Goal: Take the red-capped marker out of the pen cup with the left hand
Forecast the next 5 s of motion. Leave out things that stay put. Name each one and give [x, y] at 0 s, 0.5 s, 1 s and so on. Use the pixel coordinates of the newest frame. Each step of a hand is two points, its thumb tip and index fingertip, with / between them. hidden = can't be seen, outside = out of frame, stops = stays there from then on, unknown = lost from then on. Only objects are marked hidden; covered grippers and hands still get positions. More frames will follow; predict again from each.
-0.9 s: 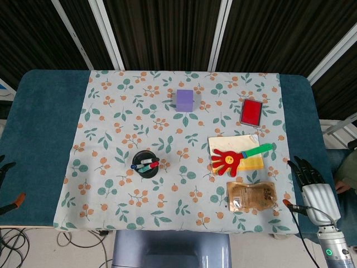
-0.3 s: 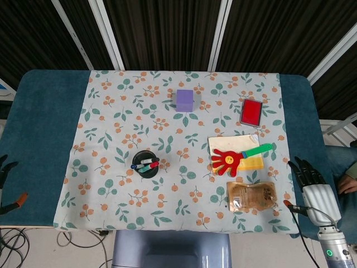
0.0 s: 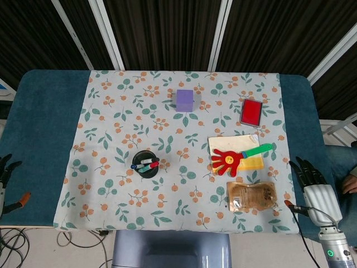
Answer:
left robot hand: [30, 193]/[22, 162] [42, 188]/[41, 157] [86, 180]/[94, 155] [115, 165]/[123, 145] [128, 163]/[134, 147] [141, 171]/[146, 151] [149, 172]/[153, 155] [151, 173]/[154, 156] [154, 173]/[157, 160] stops
right robot hand: [284, 201]/[289, 162] [285, 200]/[290, 161] [287, 200]/[292, 161] [287, 201]/[291, 162] [291, 198]/[297, 159] stops

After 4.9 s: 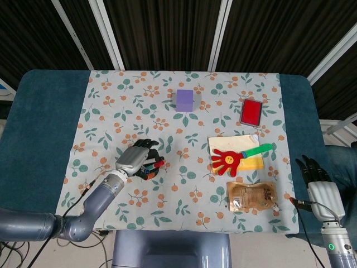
red-capped marker: [153, 166] [151, 168] [149, 169] [148, 169] [148, 168] [144, 156] [123, 156] [110, 164] [113, 171] [119, 168] [128, 162]
left robot hand: [155, 173]/[158, 161] [155, 172]/[157, 163] [154, 170]/[156, 164] [153, 169]/[156, 164] [153, 169]/[155, 163] [143, 153]/[144, 147] [118, 154]/[119, 148] [104, 162]/[105, 156] [110, 168]/[110, 162] [116, 164]/[118, 157] [122, 165]/[127, 150]

